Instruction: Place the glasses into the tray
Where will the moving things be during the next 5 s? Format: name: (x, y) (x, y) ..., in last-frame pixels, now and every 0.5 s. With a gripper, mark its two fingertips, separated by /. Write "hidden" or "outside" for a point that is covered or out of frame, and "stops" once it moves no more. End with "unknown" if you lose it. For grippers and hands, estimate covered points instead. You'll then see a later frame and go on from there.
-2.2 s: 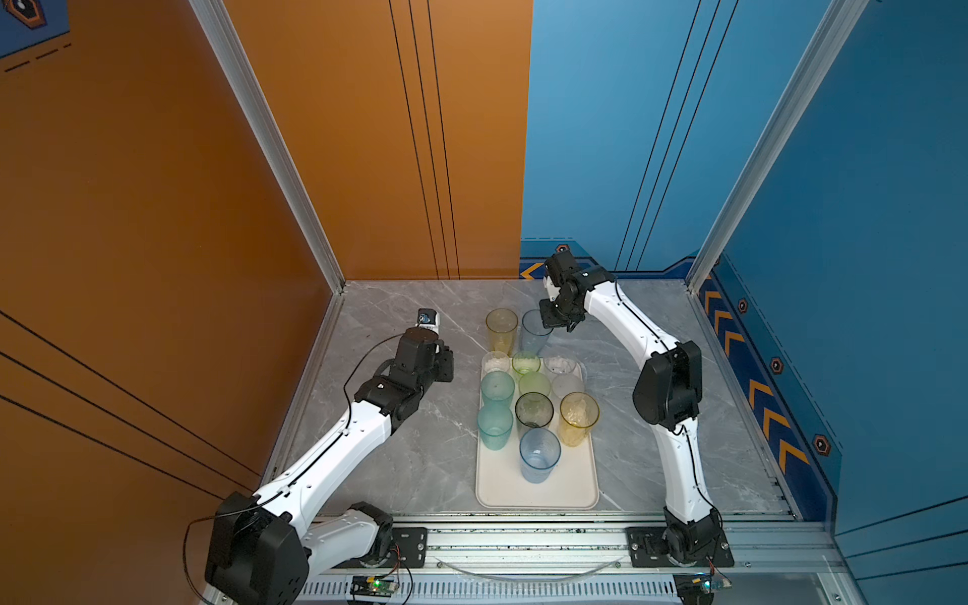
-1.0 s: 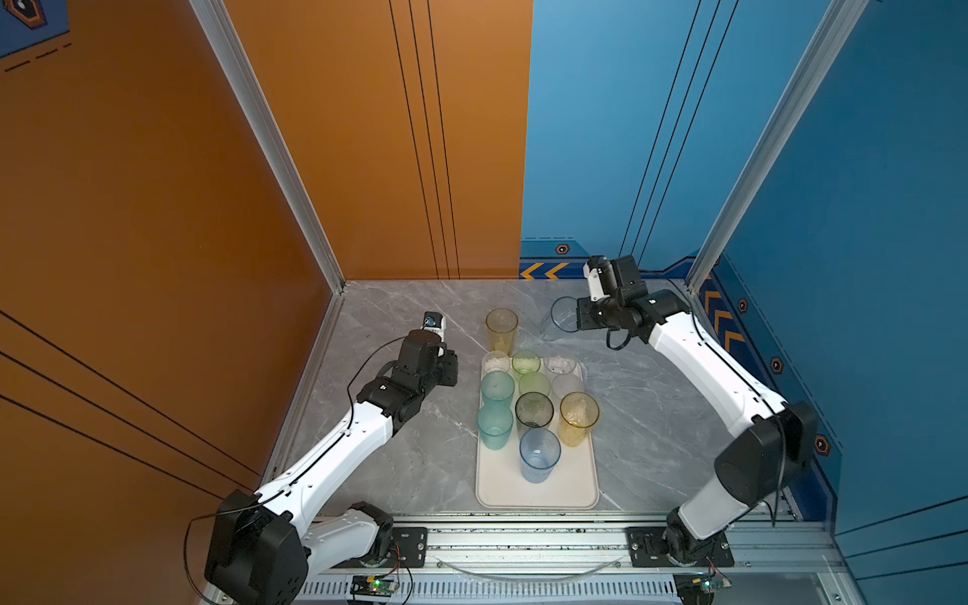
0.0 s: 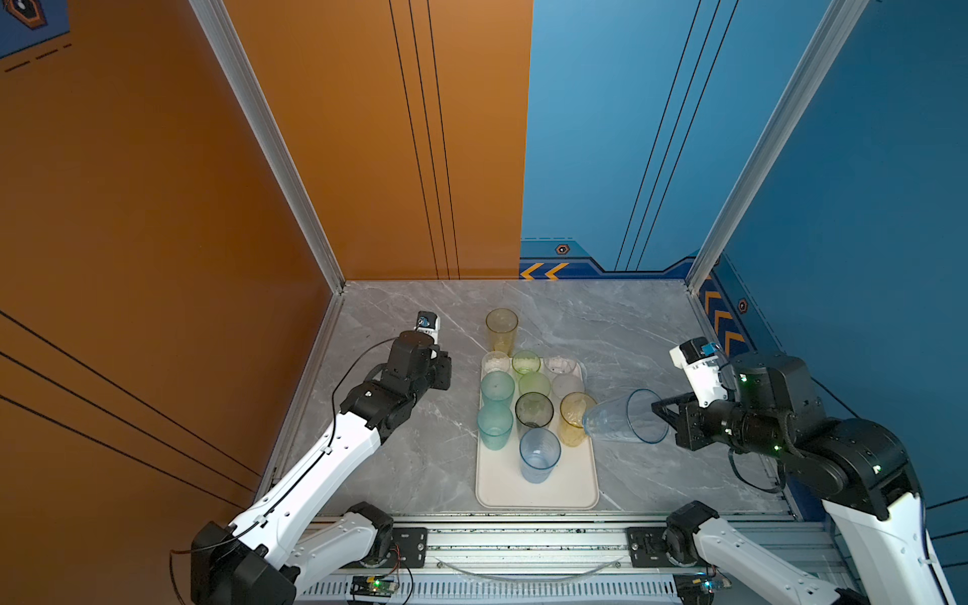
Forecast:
translucent blue glass: (628, 416) (611, 461) (587, 455) stops
robot's right gripper: (654, 406)/(655, 405) (632, 446)/(633, 446) (606, 442)/(607, 441) (602, 446)/(603, 446) (600, 445)/(601, 444) (600, 444)/(600, 443) (597, 447)/(602, 446) (596, 447)/(603, 445) (594, 445)/(603, 442) stops

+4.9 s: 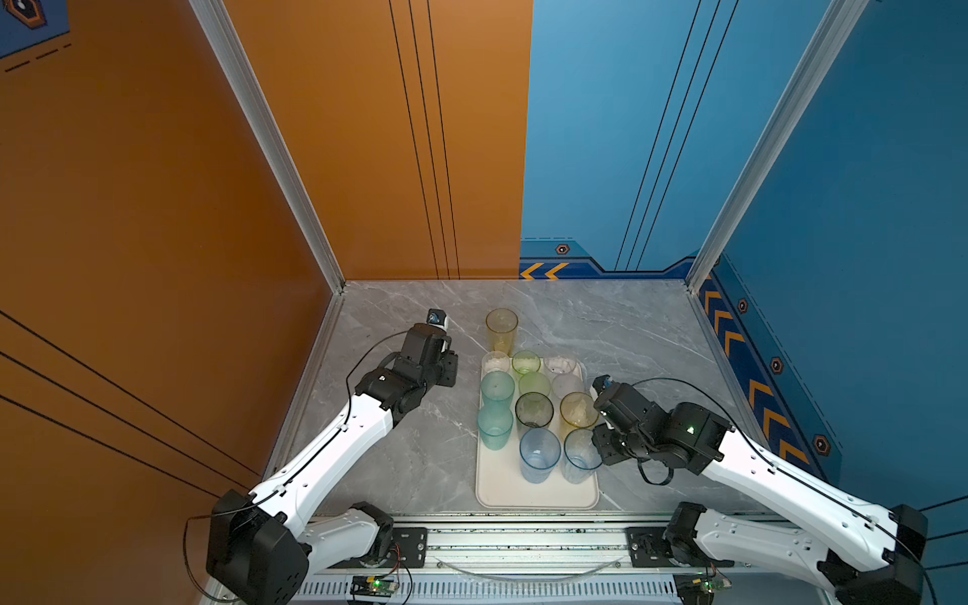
translucent amber glass: (502, 331) (502, 331) (502, 331) (502, 331) (502, 331) (502, 331) (502, 331) (502, 331) (502, 331) (494, 329) (468, 326)
robot's left gripper: (439, 355)/(452, 357) (441, 358)/(453, 360) (447, 345)/(458, 347) (467, 328)/(477, 331) (480, 318)/(490, 320) (485, 311)/(494, 314) (486, 315)/(493, 318) (488, 315)/(493, 317) (490, 316)/(491, 316) (487, 314)/(487, 315) (451, 308)/(451, 309)
robot's right gripper: (595, 441)/(606, 437) (599, 419)/(610, 416) (614, 378)/(628, 376) (605, 361)/(618, 359) (600, 353)/(612, 352) (600, 348)/(612, 347) (600, 347)/(612, 347) (600, 347)/(612, 347) (599, 348)/(611, 347) (598, 352)/(610, 351) (598, 359)/(609, 359)

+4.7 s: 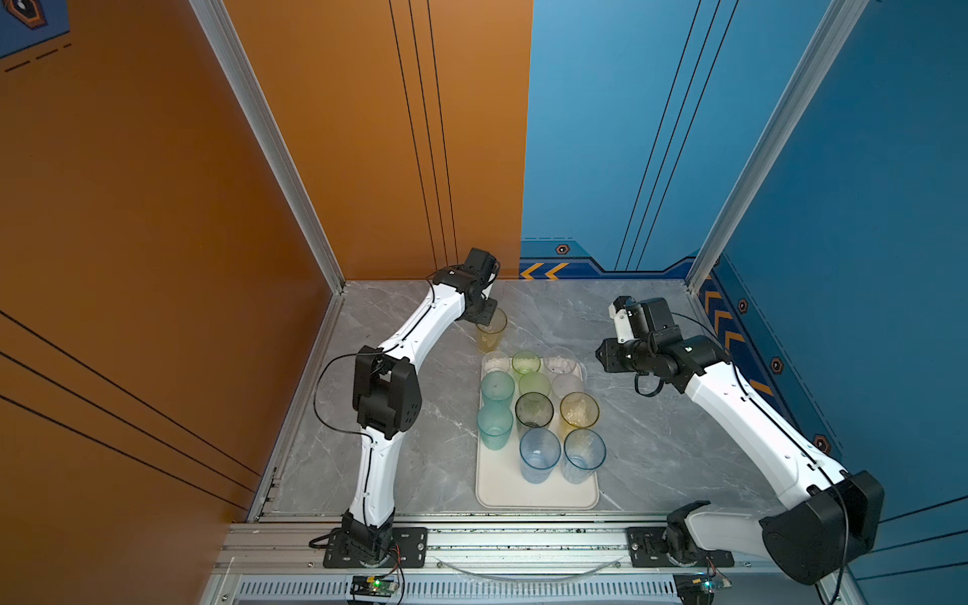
translucent amber glass: (490, 328) (457, 325) (441, 373) (457, 425) (478, 448) (484, 451) (488, 451) (492, 453) stops
robot's left gripper: (477, 314)/(478, 314) (440, 319)/(441, 319) (423, 363)/(424, 363) (440, 412)/(441, 412) (463, 437)/(464, 437) (468, 438)/(469, 439) (472, 439)/(473, 439) (479, 439)/(480, 439) stops
robot's right gripper: (598, 354)/(610, 353) (594, 363)/(606, 362) (587, 366)/(598, 365) (586, 370)/(597, 369) stops

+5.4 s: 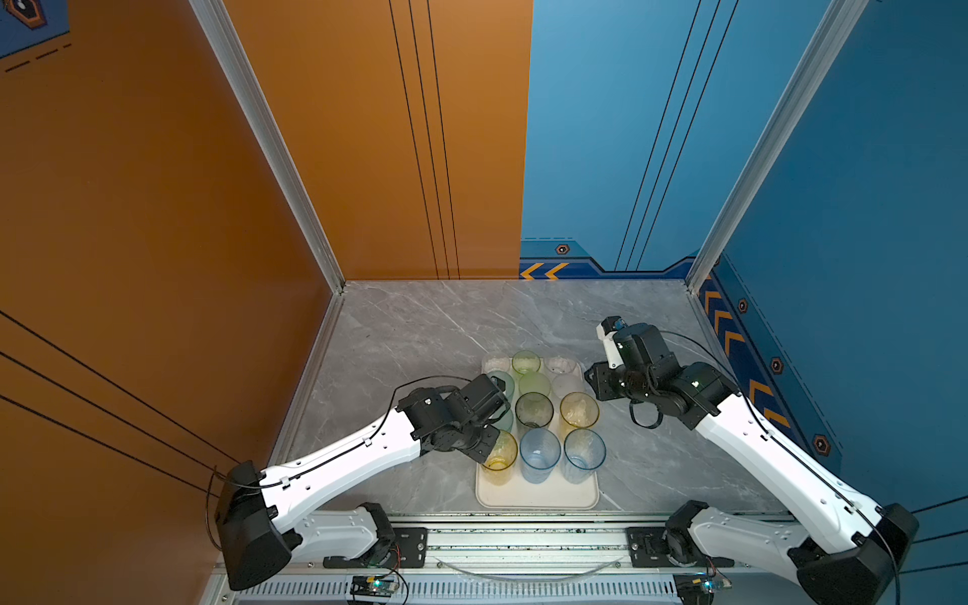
robot's left gripper: (483, 439)/(483, 440) (481, 439)/(482, 440) (478, 442)/(481, 444) (478, 442)/(482, 444) (481, 437)/(485, 440) (474, 428)/(481, 432) (443, 377)/(455, 380) (369, 352)/(400, 349) (370, 369)/(406, 364) (383, 368)/(418, 367) (382, 363)/(418, 362)
robot's right gripper: (587, 376)/(599, 374) (587, 376)/(598, 374) (587, 376)/(598, 374) (587, 376)/(598, 374) (587, 376)/(598, 374) (586, 376)/(599, 374) (589, 374)/(603, 372) (604, 370)/(620, 369) (607, 362)/(627, 363) (627, 369)/(651, 373) (650, 367)/(676, 374)

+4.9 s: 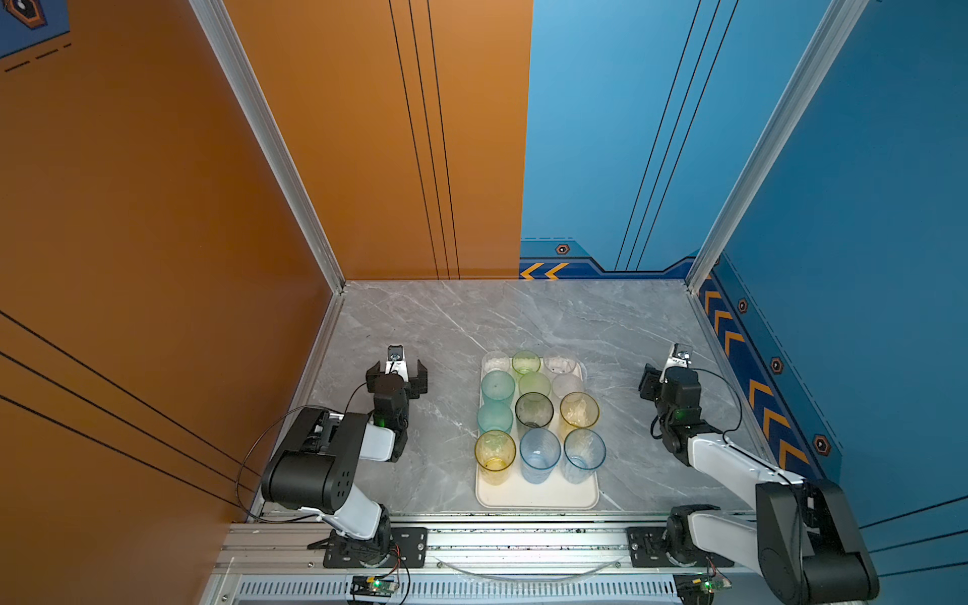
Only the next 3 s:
robot's right gripper: (649, 367)/(674, 373) (639, 368)/(664, 372) (630, 360)/(668, 365) stops

